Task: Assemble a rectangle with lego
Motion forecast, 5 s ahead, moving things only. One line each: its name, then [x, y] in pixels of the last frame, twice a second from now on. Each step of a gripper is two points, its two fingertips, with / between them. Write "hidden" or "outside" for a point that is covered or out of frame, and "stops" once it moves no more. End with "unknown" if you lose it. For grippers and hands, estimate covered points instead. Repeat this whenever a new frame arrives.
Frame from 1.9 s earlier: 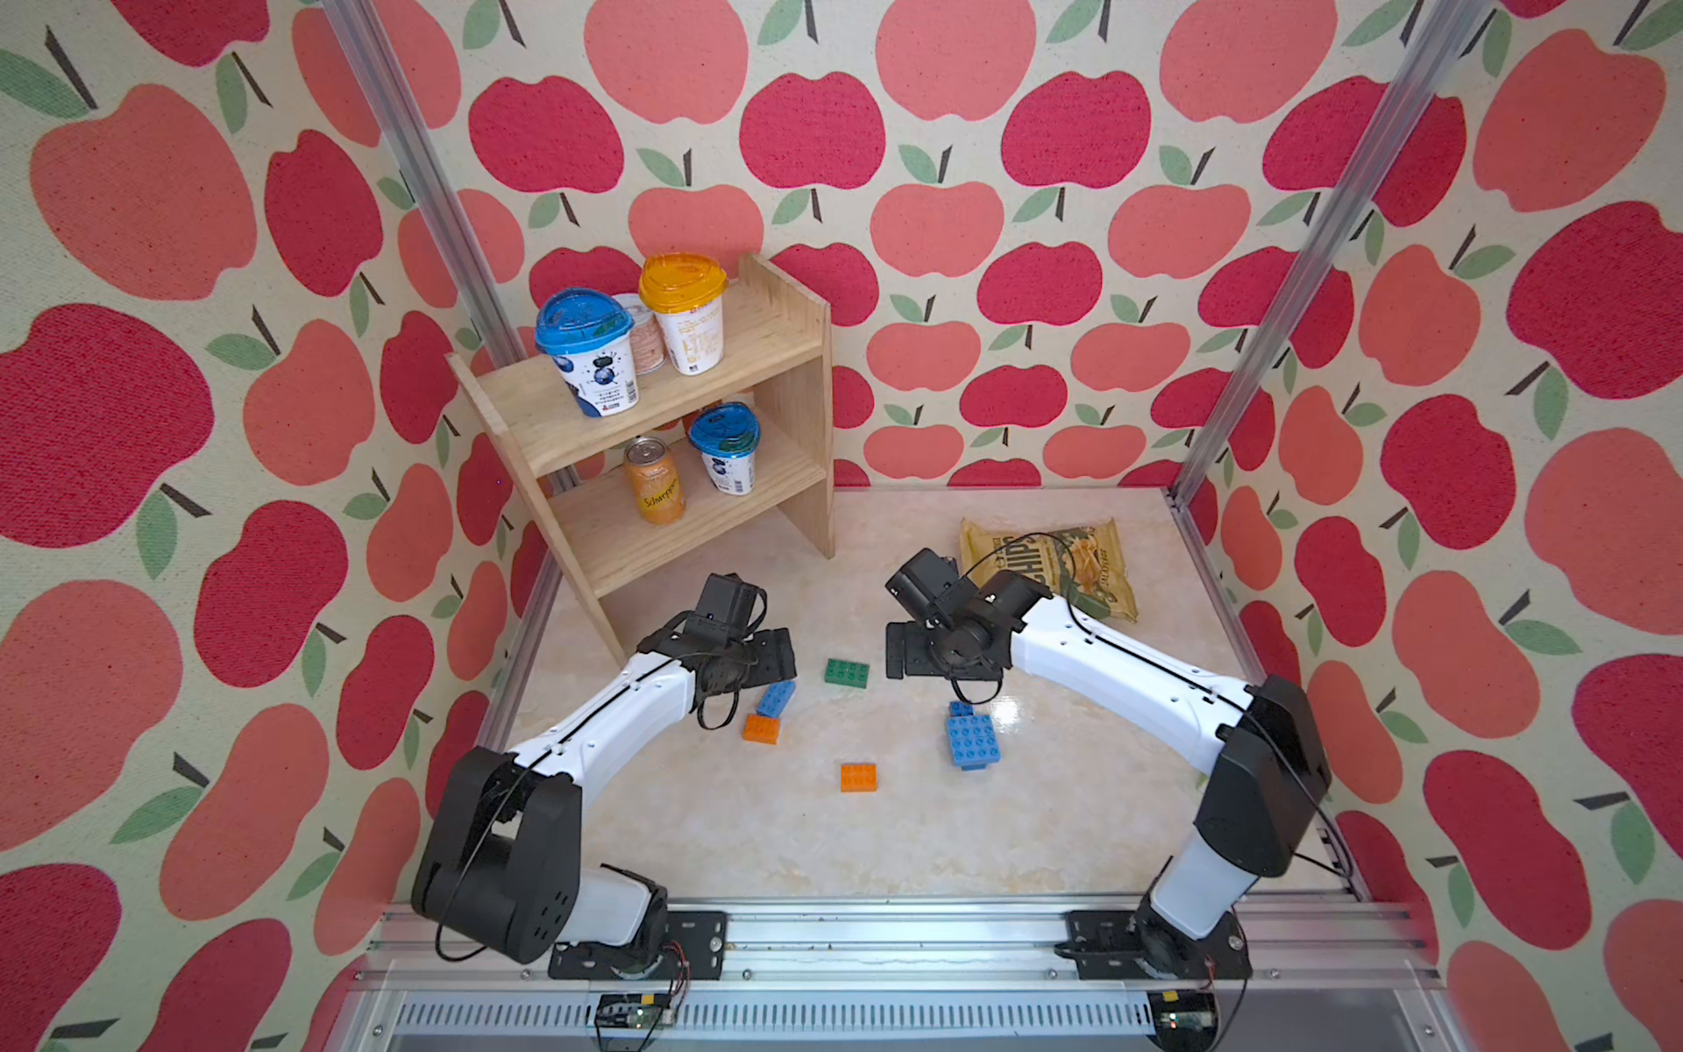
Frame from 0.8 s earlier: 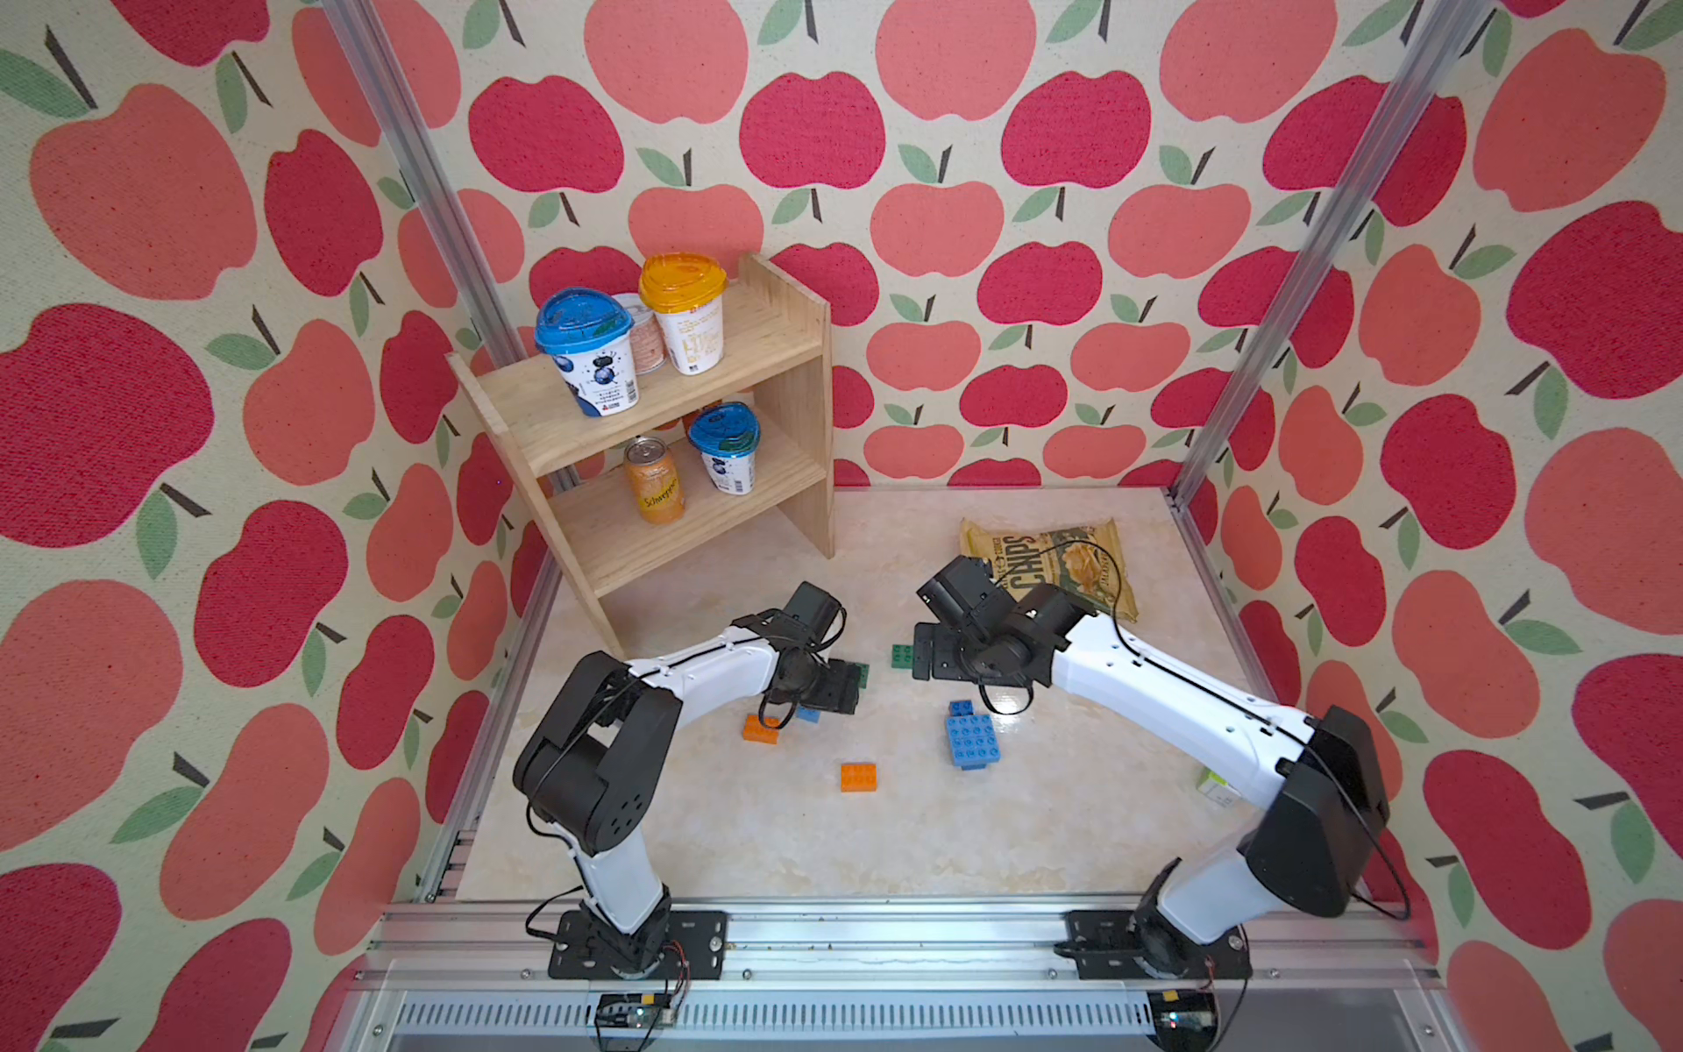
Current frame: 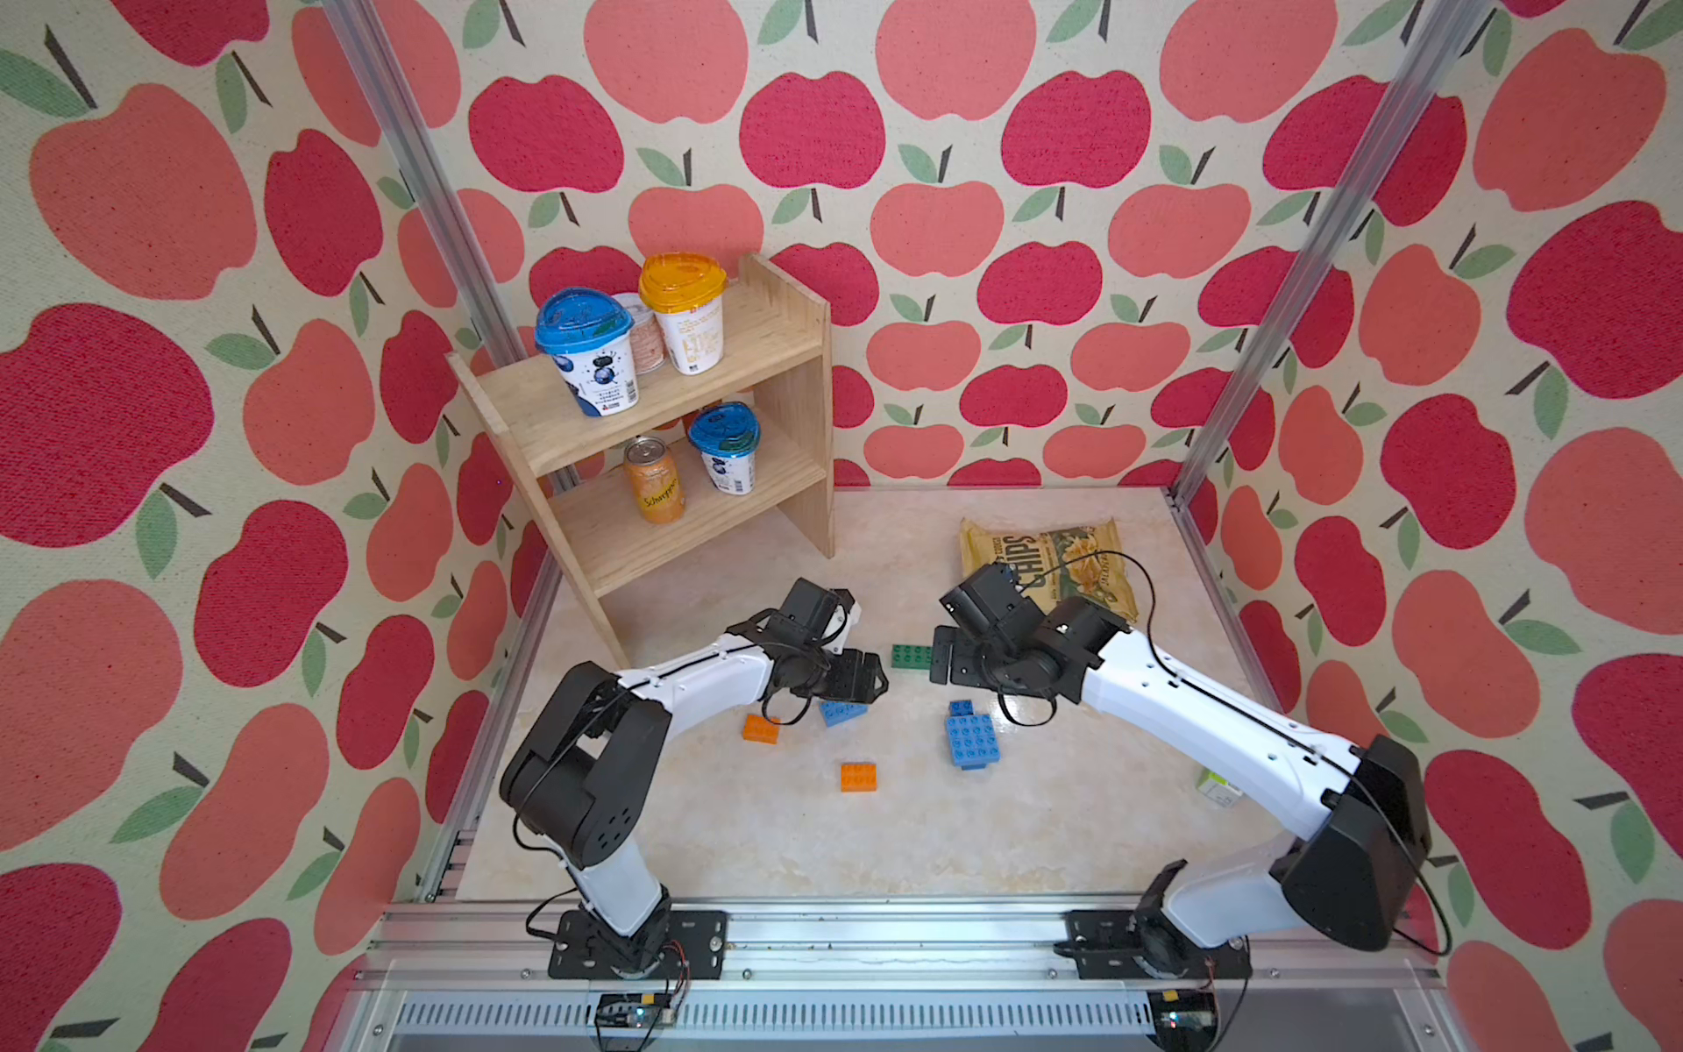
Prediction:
small blue lego brick: [841, 707] [841, 707] [841, 707] [841, 707] [841, 707] hidden [976, 718] stops
robot's left gripper: [841, 682]/[886, 686] [728, 648]/[792, 631] [698, 669]/[762, 645] [696, 669]/[760, 645] [694, 669]/[758, 644] [707, 665]/[770, 642] [725, 667]/[788, 649] stops
robot's right gripper: [939, 658]/[1009, 669] [850, 686]/[916, 684] [812, 704]/[872, 689] [818, 712]/[865, 698] [826, 714]/[864, 702] [898, 681]/[941, 676] [938, 697]/[981, 696] [941, 700]/[983, 699] stops

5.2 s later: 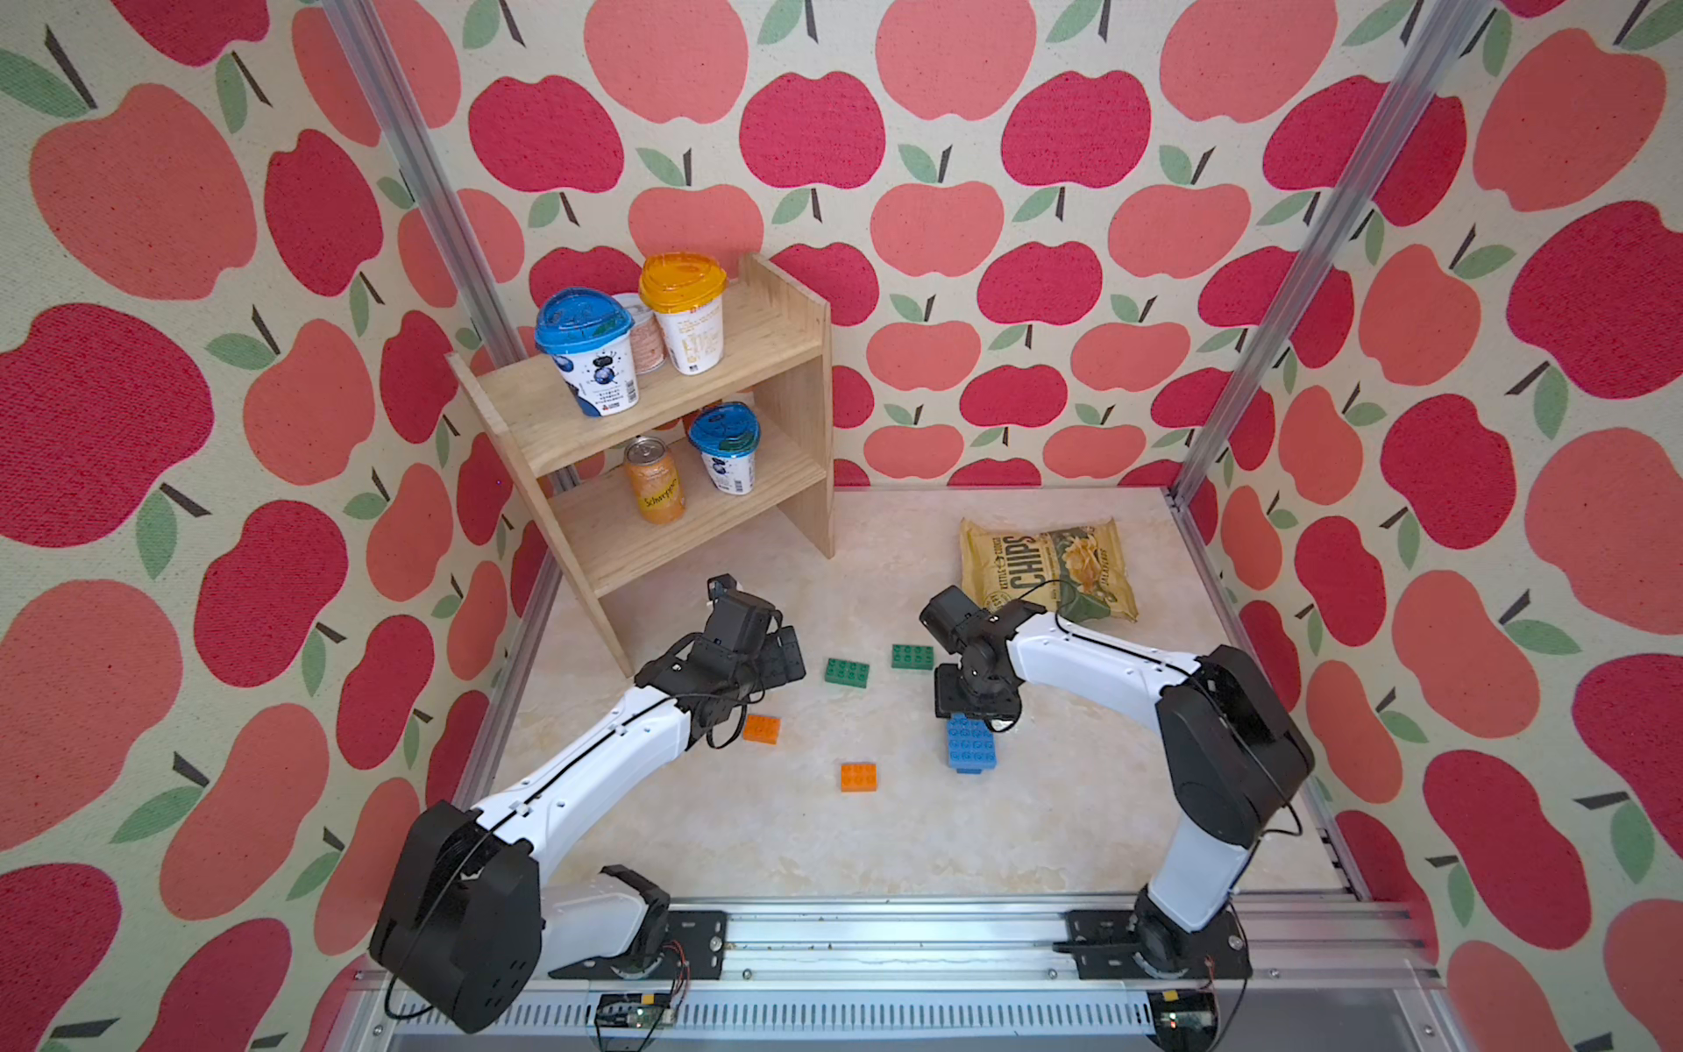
small blue lego brick: [981, 729] [978, 729] [976, 730] [973, 731] [986, 723] [1015, 710] [1014, 708] [1013, 706] hidden hidden hidden
large blue lego block: [970, 739] [968, 740] [965, 741] [963, 742] [976, 734] [1005, 718] [1005, 718] [1005, 718] hidden hidden hidden
robot's left gripper: [731, 664]/[794, 647] [731, 665]/[794, 648] [733, 665]/[796, 649] [733, 665]/[796, 649] [735, 664]/[797, 648] [734, 664]/[797, 648] [730, 663]/[794, 646] [685, 661]/[750, 635] [672, 667]/[737, 638] [676, 671]/[740, 644] [692, 678]/[755, 653]
robot's right gripper: [945, 711]/[988, 713] [945, 711]/[988, 716] [943, 716]/[985, 724] [942, 717]/[985, 725] [953, 706]/[995, 711] [976, 700]/[1029, 701] [972, 685]/[1036, 687] [878, 747]/[933, 714] [851, 797]/[891, 748] [859, 756]/[876, 744] [881, 733]/[901, 730]

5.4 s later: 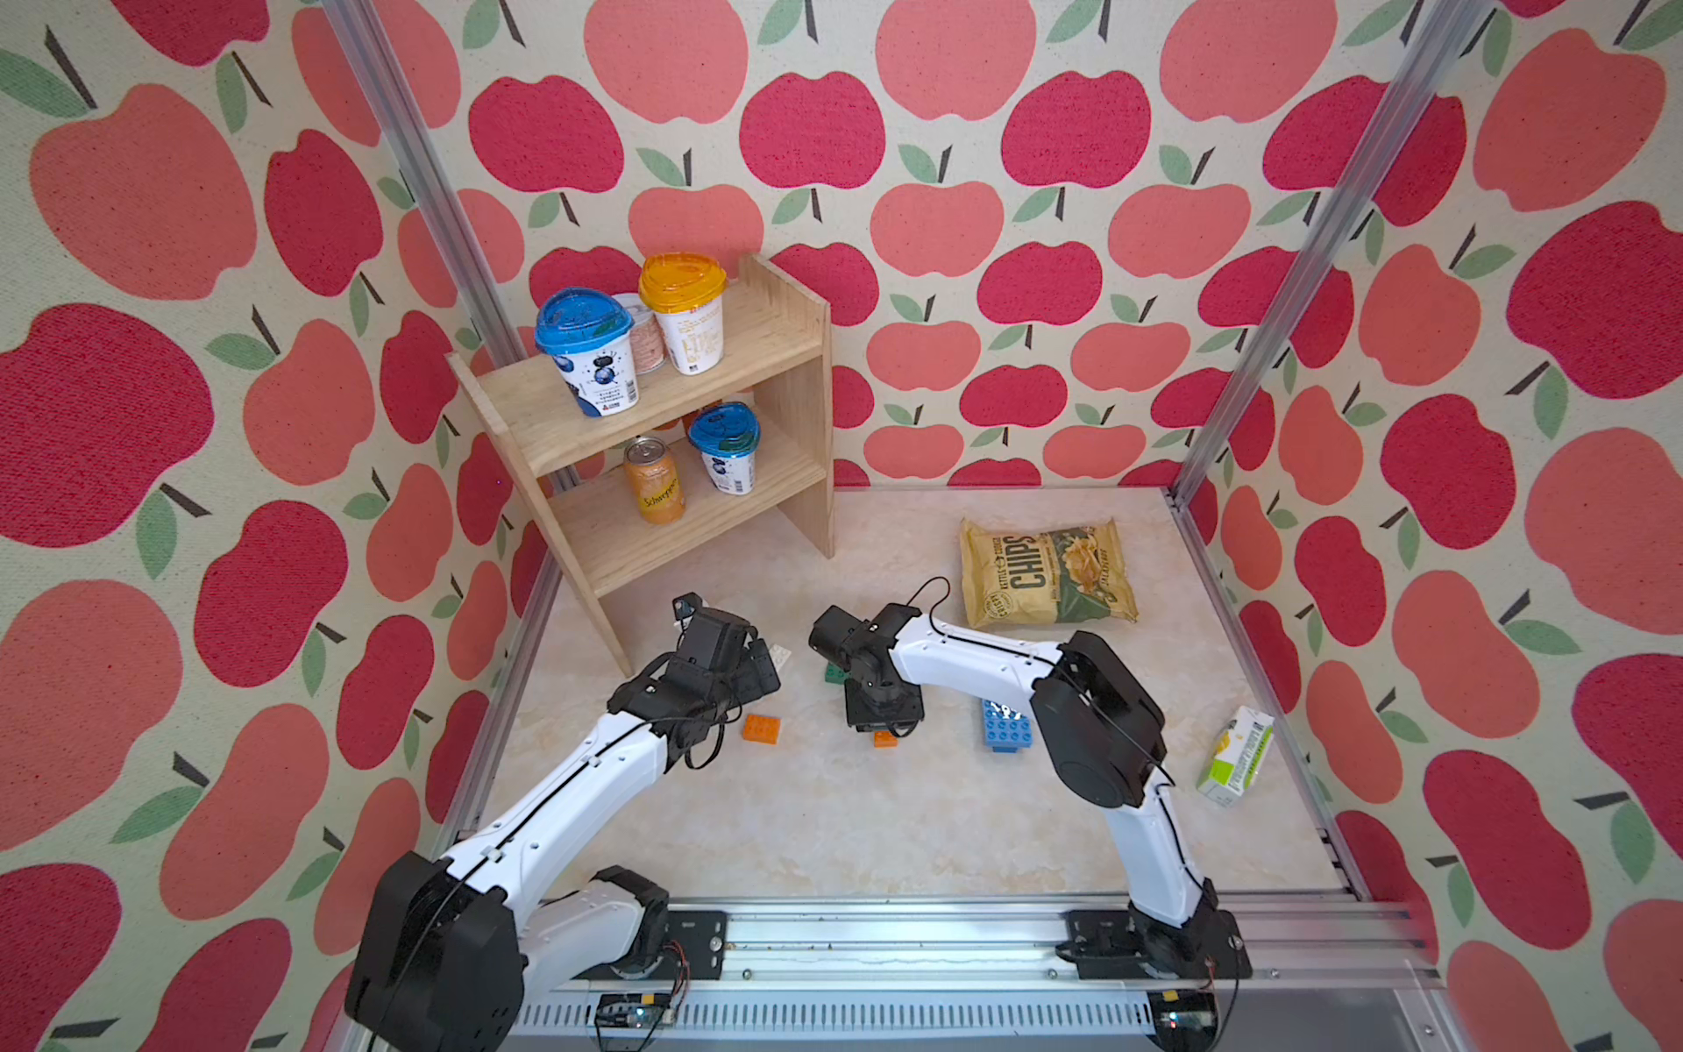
orange lego brick: [760, 729] [760, 729] [760, 729] [763, 733] [772, 744] [793, 758] [855, 782] [879, 785] [881, 781] hidden hidden
robot's left gripper: [703, 684]/[765, 660] [705, 685]/[767, 662] [699, 715]/[759, 683] [728, 745]/[764, 715] [746, 740]/[772, 718] [775, 750]/[795, 741] [854, 768]/[876, 768] [870, 768]/[893, 771] [863, 760]/[897, 763] [850, 751]/[898, 758] [852, 785]/[901, 802]
robot's right gripper: [871, 725]/[894, 724] [863, 723]/[899, 723] [853, 683]/[909, 680] [865, 688]/[926, 684] [868, 683]/[929, 679] [911, 663]/[975, 667] [959, 655]/[1025, 666] [976, 678]/[1043, 688] [988, 692]/[1056, 705] stops

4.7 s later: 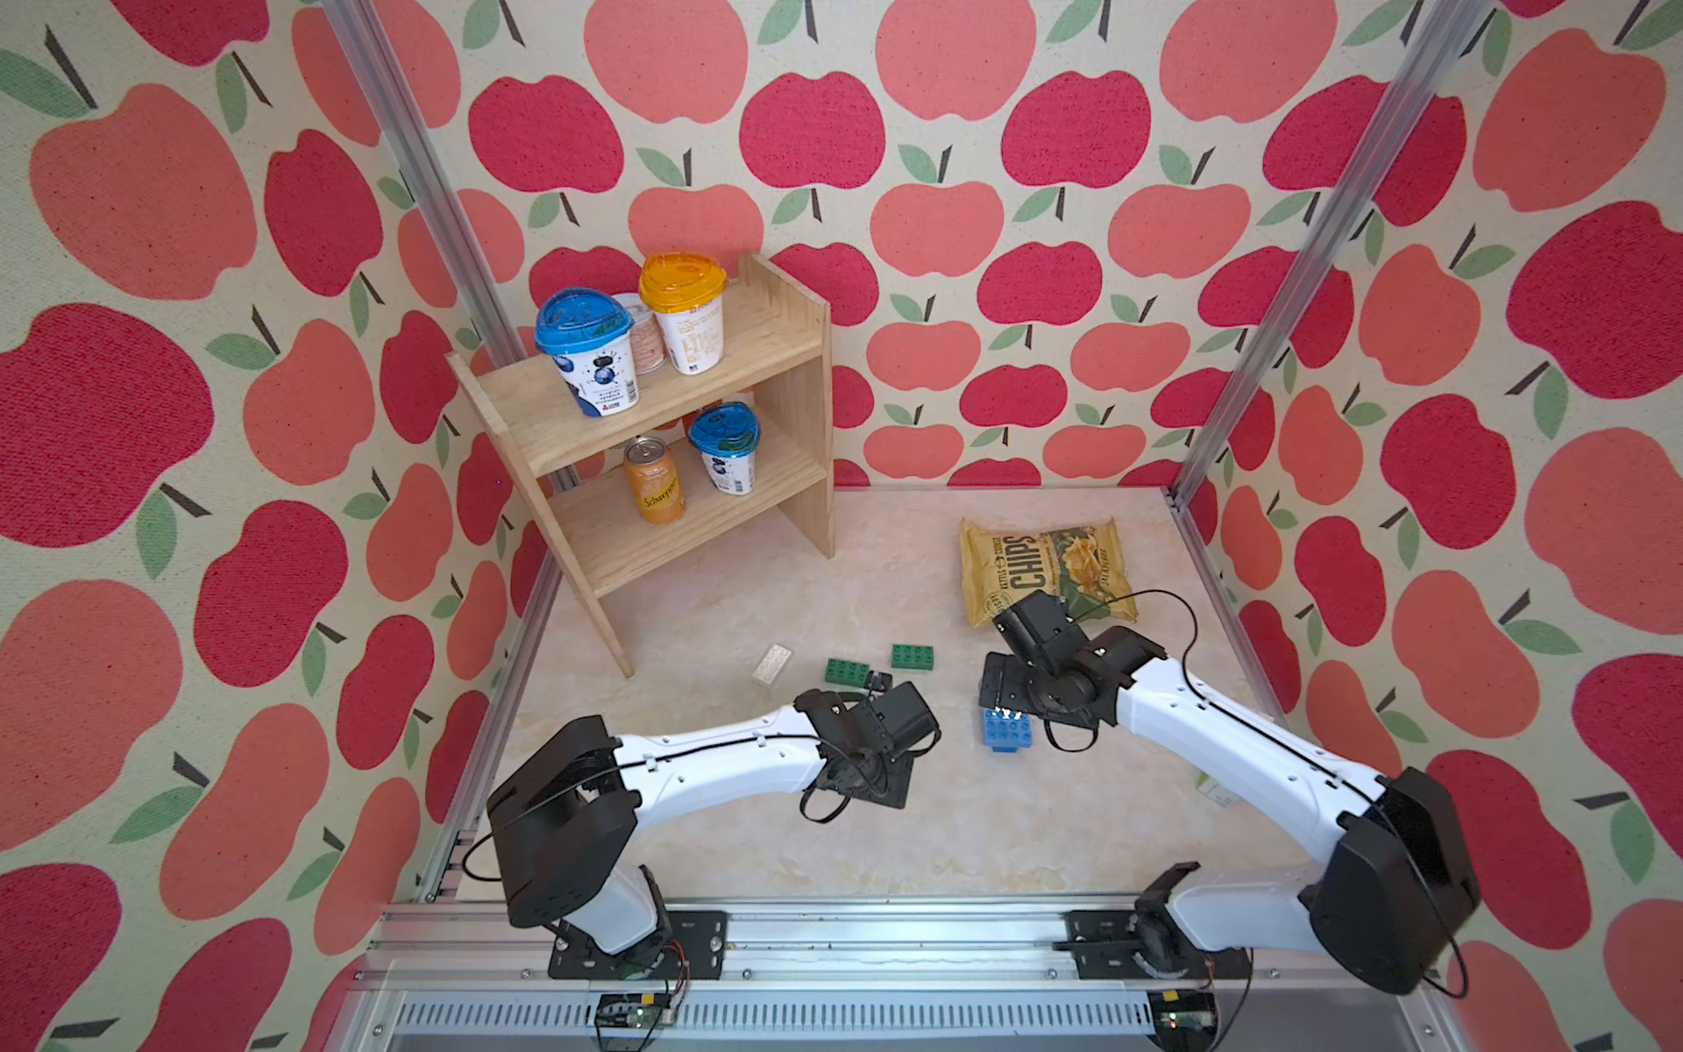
robot's left gripper: [845, 771]/[898, 784] [852, 786]/[896, 805] [857, 785]/[891, 797] [870, 772]/[894, 778] [871, 766]/[894, 770] [870, 763]/[893, 764] [866, 762]/[896, 764] [858, 748]/[903, 750] [781, 719]/[849, 705] [706, 734]/[772, 705] [702, 734]/[767, 705]
robot's right gripper: [990, 687]/[1059, 702] [996, 685]/[1066, 701] [997, 684]/[1067, 700] [997, 684]/[1067, 699] [997, 684]/[1067, 699] [998, 684]/[1068, 699] [998, 684]/[1068, 699] [999, 681]/[1069, 697] [961, 691]/[1031, 702] [867, 732]/[931, 740] [837, 725]/[899, 734]

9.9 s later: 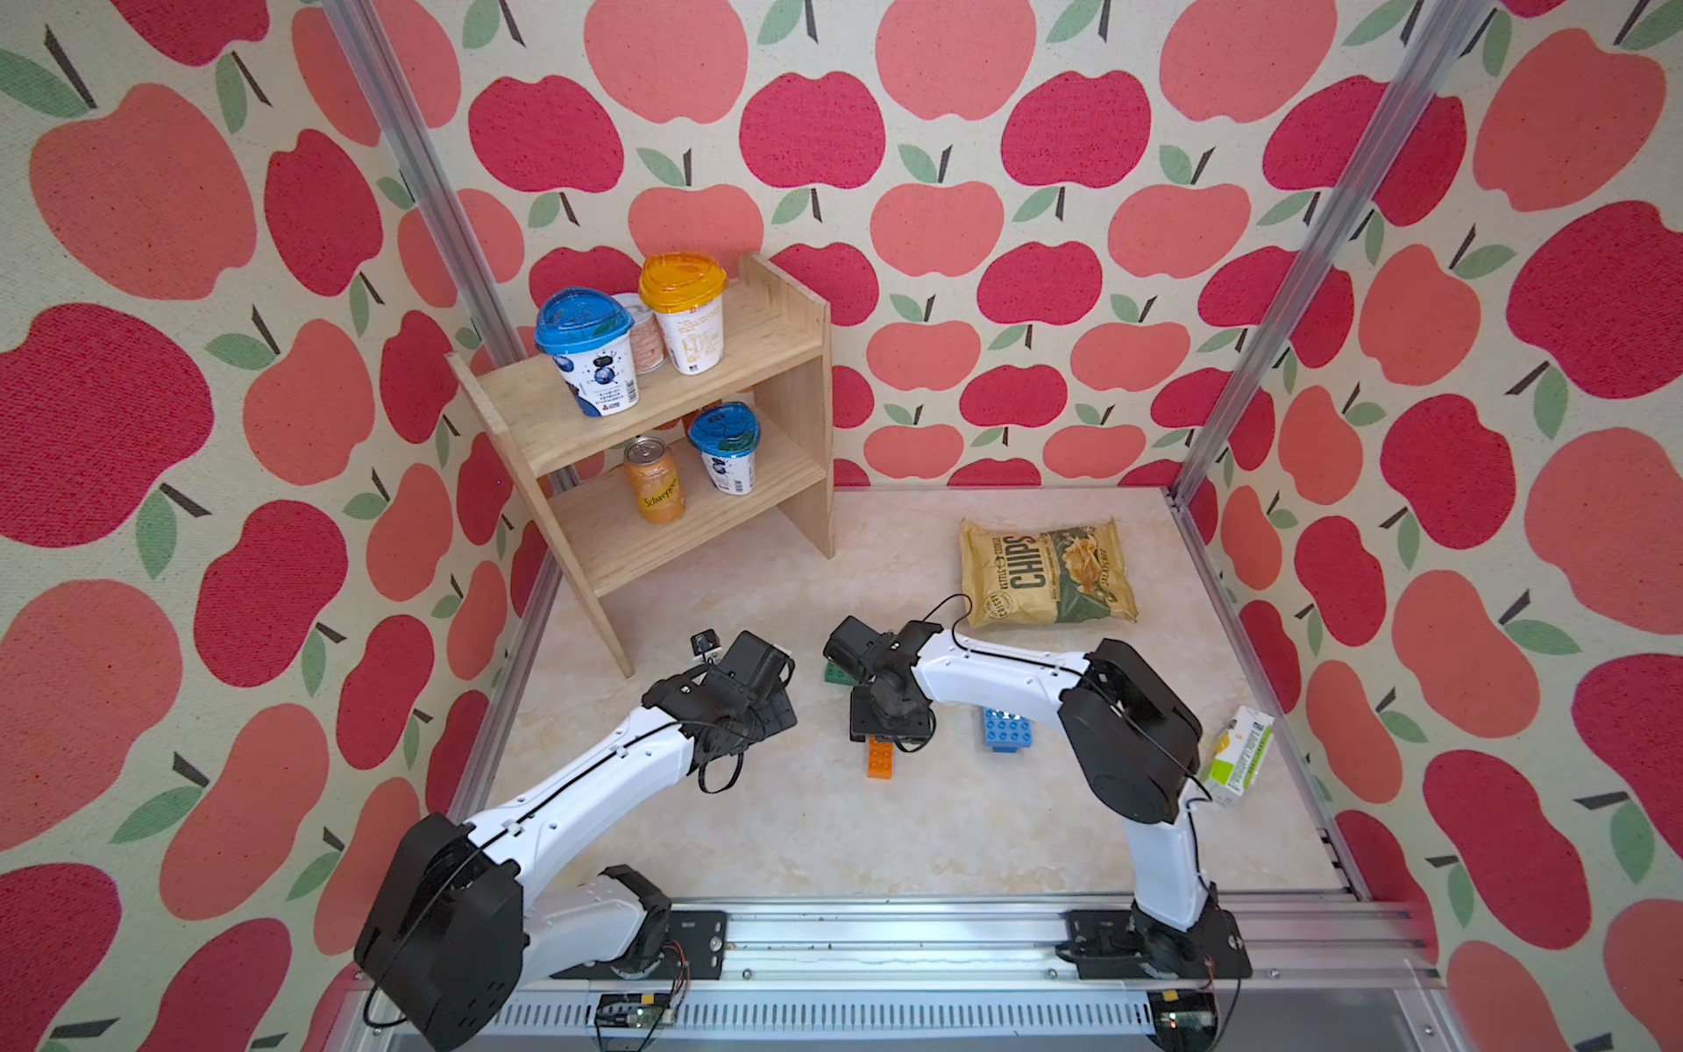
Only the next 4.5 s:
robot's left gripper: [714, 734]/[777, 707] [716, 732]/[779, 706] [742, 701]/[799, 670] [748, 686]/[799, 651] [751, 677]/[799, 644] [751, 687]/[796, 655] [753, 688]/[789, 659] [758, 691]/[800, 675] [804, 726]/[847, 740] [796, 737]/[852, 757]
robot's right gripper: [862, 735]/[901, 737] [854, 734]/[907, 736] [845, 709]/[909, 711] [864, 703]/[930, 707] [863, 703]/[928, 707] [872, 711]/[936, 716] [877, 714]/[941, 720] [890, 701]/[955, 709] [916, 692]/[984, 704] [914, 693]/[983, 704]

